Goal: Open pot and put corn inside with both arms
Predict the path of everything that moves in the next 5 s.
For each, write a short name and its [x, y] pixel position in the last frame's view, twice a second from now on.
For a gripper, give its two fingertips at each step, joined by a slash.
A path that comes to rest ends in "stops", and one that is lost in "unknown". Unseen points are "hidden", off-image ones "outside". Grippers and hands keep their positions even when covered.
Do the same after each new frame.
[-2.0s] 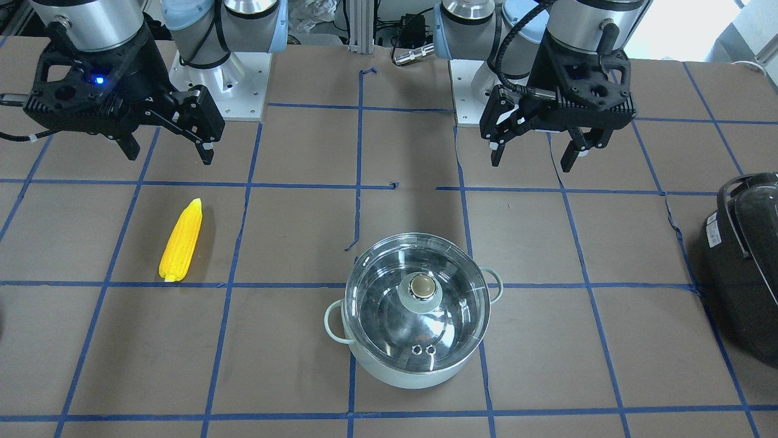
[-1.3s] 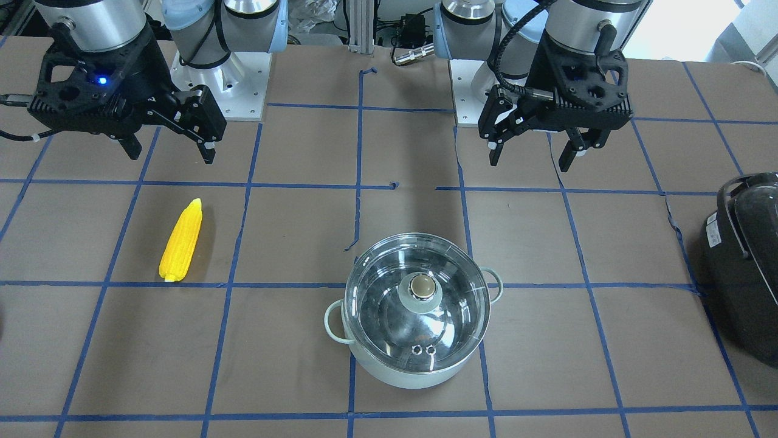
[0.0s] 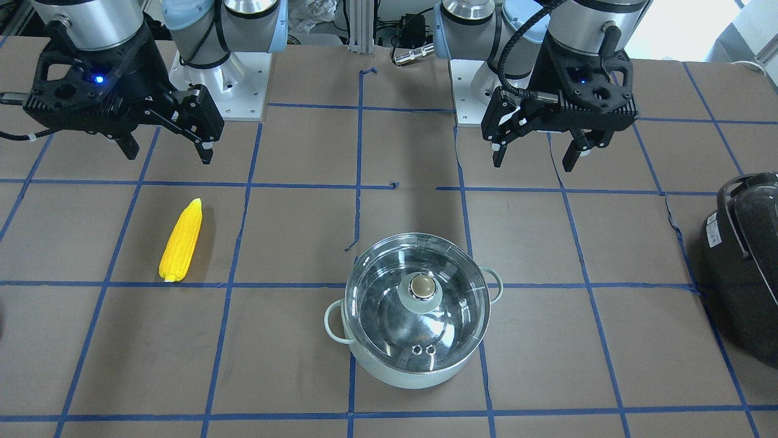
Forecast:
robot's left gripper: [561, 168]/[498, 164] [517, 191]/[456, 191] [463, 258]/[405, 263] [449, 286]/[396, 291] [449, 287]/[399, 291] [448, 285]/[400, 289] [444, 284]/[404, 287] [438, 286]/[408, 288] stops

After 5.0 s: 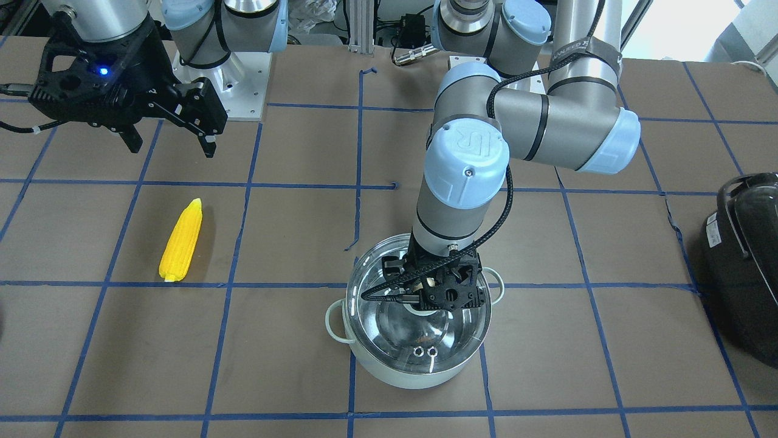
glass pot lid: [419, 302] [448, 287] [511, 281] [600, 282] [629, 285] [618, 290] [607, 295] [602, 297] [598, 298] stops
robot's left gripper: [436, 291]/[408, 292] [450, 276]/[419, 277] [556, 268]/[525, 267] [644, 269]/[617, 267] [642, 282]/[618, 281] [625, 285]/[603, 284] [621, 286]/[599, 285] [617, 288]/[595, 287] [616, 290]/[592, 289] [612, 284]/[578, 281] [578, 225]/[532, 223]
robot's right gripper: [209, 152]/[141, 148] [209, 152]/[141, 148] [207, 154]/[139, 149] [206, 155]/[139, 150] [210, 156]/[142, 152] [206, 158]/[137, 154] [208, 160]/[141, 155] [225, 165]/[161, 162] [232, 168]/[169, 166] [228, 177]/[164, 176] [198, 202]/[139, 200]

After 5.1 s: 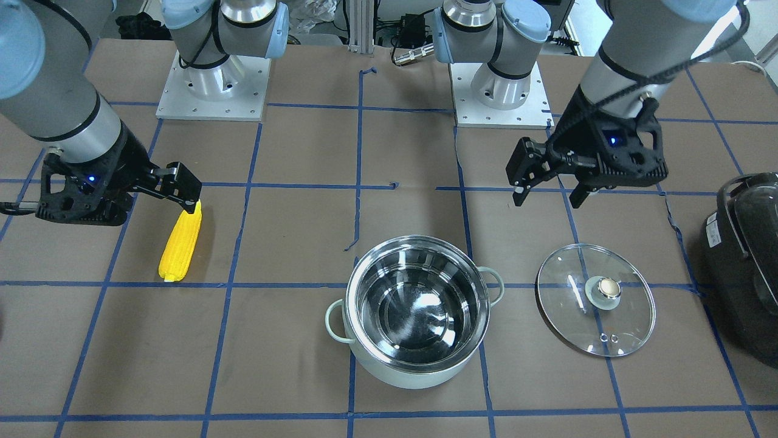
yellow corn cob: [181, 242] [181, 242] [181, 242] [177, 245] [172, 250] [219, 270] [284, 296] [342, 306] [395, 301] [408, 305] [410, 312]
robot's left gripper: [570, 208]/[522, 206] [545, 149]/[482, 143] [537, 146]/[473, 139] [541, 143]/[478, 137] [540, 145]/[477, 139] [541, 146]/[478, 140] [539, 147]/[477, 140] [536, 148]/[475, 142] [534, 149]/[473, 142] [537, 149]/[476, 143] [546, 141]/[486, 137]
robot's right gripper: [192, 207]/[134, 204] [192, 230]/[143, 228] [201, 238]/[158, 236] [199, 241]/[170, 240] [188, 245]/[170, 245] [180, 263]/[163, 263] [254, 289]/[235, 289] [376, 292]/[358, 294] [411, 289]/[393, 292] [428, 286]/[396, 292] [401, 271]/[346, 277]

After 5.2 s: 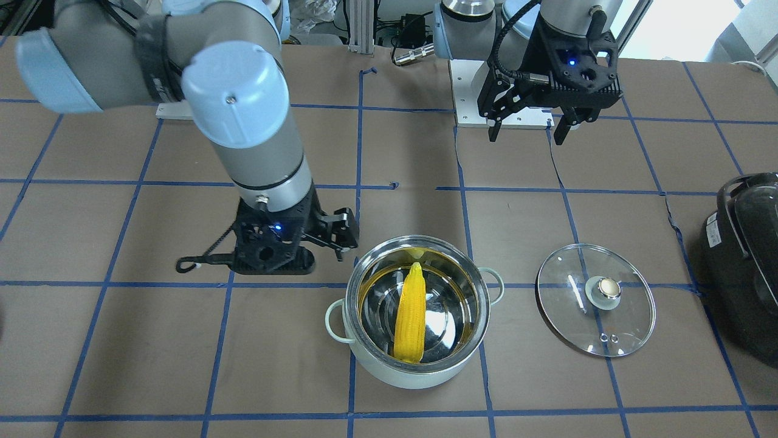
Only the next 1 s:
robot's right gripper: [337, 252]/[278, 253] [228, 175]/[159, 170] [208, 137]/[135, 133]

